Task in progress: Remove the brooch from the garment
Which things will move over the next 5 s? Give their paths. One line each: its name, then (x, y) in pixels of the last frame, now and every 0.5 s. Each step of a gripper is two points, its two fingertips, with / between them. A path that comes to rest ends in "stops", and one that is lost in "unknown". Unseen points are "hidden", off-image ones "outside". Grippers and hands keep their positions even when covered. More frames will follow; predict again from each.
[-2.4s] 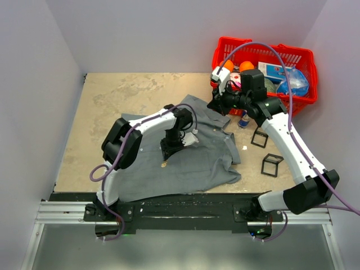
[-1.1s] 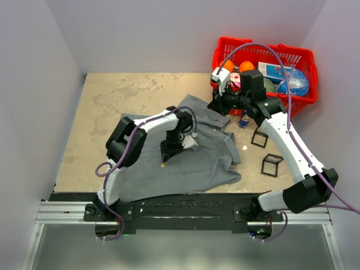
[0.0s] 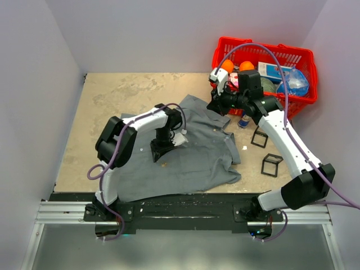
robot's left gripper: (155, 162)/(155, 162) (151, 158)/(151, 158) (151, 155)/(152, 158) (151, 151)/(154, 154) (155, 155)/(157, 157) (153, 156)/(156, 158) (153, 159)/(155, 161) (154, 159)/(154, 159) (152, 160)/(152, 160) (163, 156)/(163, 156) (166, 162)/(166, 162)

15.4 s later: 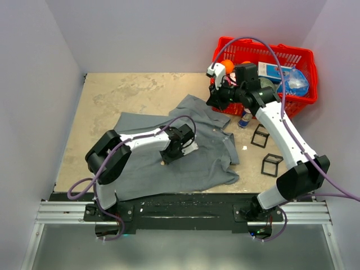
small gold brooch: (164, 163) (176, 156) (183, 151) stops
robot's left gripper: (165, 161)/(165, 161) (180, 144)/(180, 144) (177, 148)/(177, 148) (184, 150)/(184, 150) (183, 149)/(183, 149) (184, 150)/(184, 150) (185, 152)/(185, 152) (185, 152)/(185, 152) (184, 152)/(184, 152) (184, 152)/(184, 152) (182, 148)/(183, 155)
robot's right gripper: (207, 103)/(207, 102) (215, 90)/(215, 90) (222, 102)/(222, 102) (222, 103)/(222, 103) (227, 100)/(228, 100) stops

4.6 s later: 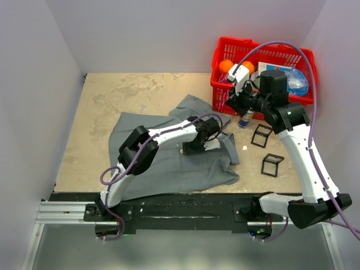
robot's left gripper: (184, 152)/(184, 152) (181, 145)/(184, 155) (165, 117)/(175, 128) (135, 116)/(150, 122) (124, 116)/(141, 121) (125, 117)/(141, 122) stops
robot's right gripper: (226, 102)/(226, 101) (226, 102)/(226, 101) (220, 102)/(221, 101) (186, 139)/(186, 137) (182, 148)/(182, 145) (180, 152)/(181, 149) (180, 150)/(180, 148) (178, 145)/(178, 144) (180, 151)/(181, 148) (181, 152)/(182, 148) (182, 155)/(183, 151)

